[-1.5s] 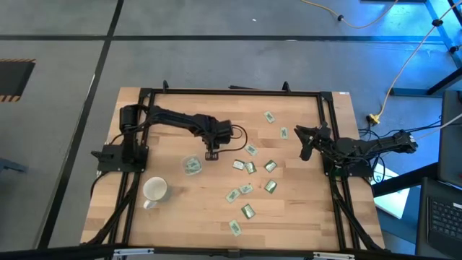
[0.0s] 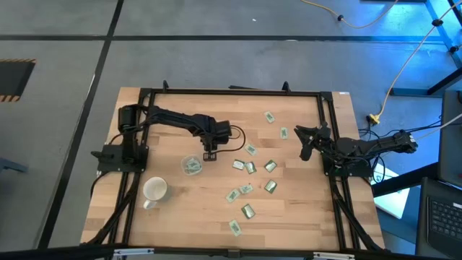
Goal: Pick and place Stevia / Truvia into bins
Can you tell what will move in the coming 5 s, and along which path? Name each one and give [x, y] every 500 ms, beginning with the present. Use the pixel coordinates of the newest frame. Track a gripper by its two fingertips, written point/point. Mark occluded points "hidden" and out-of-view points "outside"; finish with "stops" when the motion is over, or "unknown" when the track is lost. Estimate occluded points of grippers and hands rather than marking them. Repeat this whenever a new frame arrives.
robot's left gripper: [213, 146]/[213, 147] [210, 148]/[210, 148] [207, 148]/[207, 148] [199, 160]/[199, 160] [195, 169]/[195, 169] [194, 167]/[194, 167] [191, 165]/[191, 168] [205, 155]/[205, 157] [197, 143]/[197, 145] stops
robot's right gripper: [294, 130]/[296, 127] [294, 130]/[296, 127] [294, 130]/[296, 127] [294, 130]/[296, 127] [294, 130]/[296, 127] [294, 130]/[296, 127] [294, 130]/[296, 127] [293, 131]/[295, 128] [293, 131]/[295, 128] [293, 130]/[295, 127] [289, 142]/[290, 139]

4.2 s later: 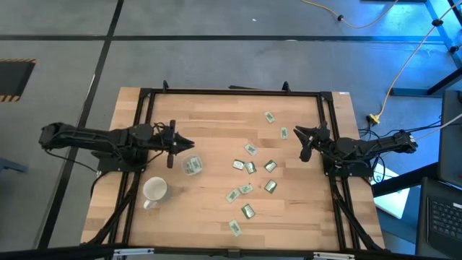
green and white sweetener packet: [284, 133] [284, 133] [284, 133] [284, 133] hidden hidden hidden hidden hidden [232, 162] [232, 164]
robot's left gripper: [195, 144]/[195, 146] [194, 143]/[194, 145] [194, 145]/[194, 147] [194, 145]/[194, 147] [194, 143]/[194, 146] [194, 143]/[194, 145] [194, 143]/[194, 145] [194, 143]/[194, 145] [194, 143]/[194, 145] [202, 149]/[200, 156] [219, 157]/[217, 163]
robot's right gripper: [293, 130]/[295, 127] [293, 130]/[295, 128] [289, 148]/[289, 144] [285, 147]/[285, 142] [274, 136]/[277, 133] [281, 136]/[284, 135] [282, 138]/[285, 137] [284, 140]/[285, 139] [272, 138]/[272, 137] [234, 164]/[233, 164] [232, 170]/[232, 170]

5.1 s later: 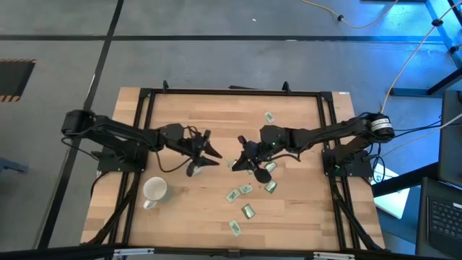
green and white sweetener packet: [232, 164] [231, 164] [231, 165] [222, 170] [193, 167] stops
robot's left gripper: [223, 159]/[220, 164] [231, 163]/[228, 168] [229, 165]/[229, 166] [221, 168]/[221, 168] [196, 161]/[196, 161] [195, 163]/[195, 164] [195, 156]/[195, 159] [190, 135]/[192, 139] [190, 135]/[191, 138] [190, 135]/[192, 138] [197, 137]/[198, 141]
robot's right gripper: [232, 171]/[232, 171] [232, 172]/[232, 172] [232, 172]/[232, 172] [239, 171]/[236, 165] [239, 162]/[239, 155] [239, 162]/[239, 156] [239, 159]/[238, 153] [255, 127]/[258, 123] [267, 121]/[271, 119] [269, 122]/[271, 121] [256, 131]/[256, 131]

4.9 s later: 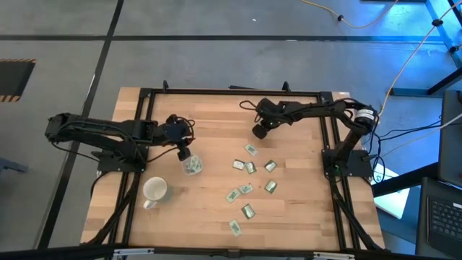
green and white sweetener packet: hidden hidden hidden hidden [227, 169] [215, 168] [203, 167] [193, 166] stops
robot's left gripper: [193, 135]/[195, 139] [216, 156]/[215, 161] [226, 165]/[224, 171] [227, 166]/[225, 169] [226, 167]/[226, 168] [217, 158]/[217, 159] [203, 151]/[203, 152] [198, 157]/[198, 157] [191, 163]/[191, 163] [190, 167]/[190, 168] [191, 162]/[191, 163]
robot's right gripper: [262, 127]/[262, 127] [233, 165]/[233, 164] [232, 176]/[232, 176] [230, 173]/[230, 173] [230, 173]/[230, 171] [248, 147]/[249, 145] [256, 138]/[257, 136] stops

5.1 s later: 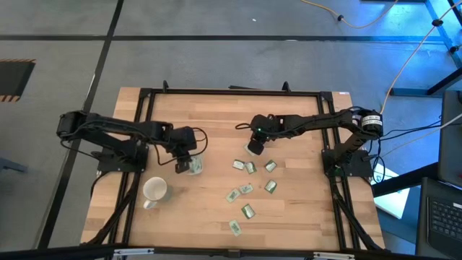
green and white sweetener packet: [250, 149] [250, 149] [250, 149] hidden hidden hidden [224, 170] [224, 170] [223, 170] [223, 170] [209, 169]
robot's left gripper: [191, 161]/[191, 161] [190, 158]/[190, 161] [194, 147]/[193, 150] [203, 146]/[202, 149] [204, 145]/[203, 148] [204, 144]/[203, 148] [208, 151]/[206, 158] [221, 156]/[219, 164] [223, 167]/[219, 174] [221, 170]/[221, 170] [218, 167]/[218, 167]
robot's right gripper: [253, 137]/[255, 135] [251, 136]/[252, 134] [254, 145]/[256, 143] [251, 153]/[252, 150] [253, 155]/[253, 153] [252, 154]/[252, 154] [228, 171]/[228, 171] [226, 173]/[226, 173] [227, 173]/[227, 173] [227, 173]/[226, 173] [228, 169]/[226, 164]

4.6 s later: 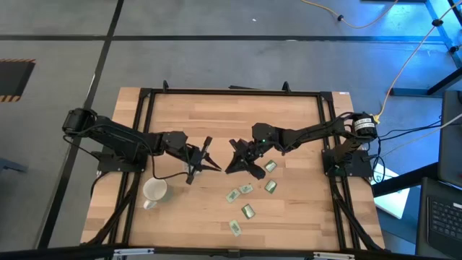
green and white sweetener packet: [223, 170] [206, 169] [189, 167] [191, 166] [193, 165] [193, 165] [193, 165] [193, 165] [193, 165] hidden hidden
green and white sweetener packet: hidden hidden [239, 165] [239, 165] [239, 165] [239, 165] [238, 165] [236, 166] [230, 168] [219, 172] [219, 173]
robot's left gripper: [221, 170]/[221, 170] [214, 166]/[214, 166] [193, 163]/[193, 163] [191, 163]/[191, 164] [194, 154]/[194, 157] [194, 144]/[194, 147] [195, 143]/[196, 147] [196, 143]/[197, 147] [209, 146]/[208, 150] [219, 163]/[216, 169] [219, 171]/[217, 175]
robot's right gripper: [227, 174]/[226, 172] [229, 165]/[228, 160] [231, 160]/[230, 155] [230, 160]/[230, 154] [232, 161]/[231, 156] [240, 168]/[240, 163] [242, 167]/[242, 164] [242, 167]/[242, 166] [230, 175]/[230, 174] [222, 174]/[222, 173] [221, 173]/[221, 173]

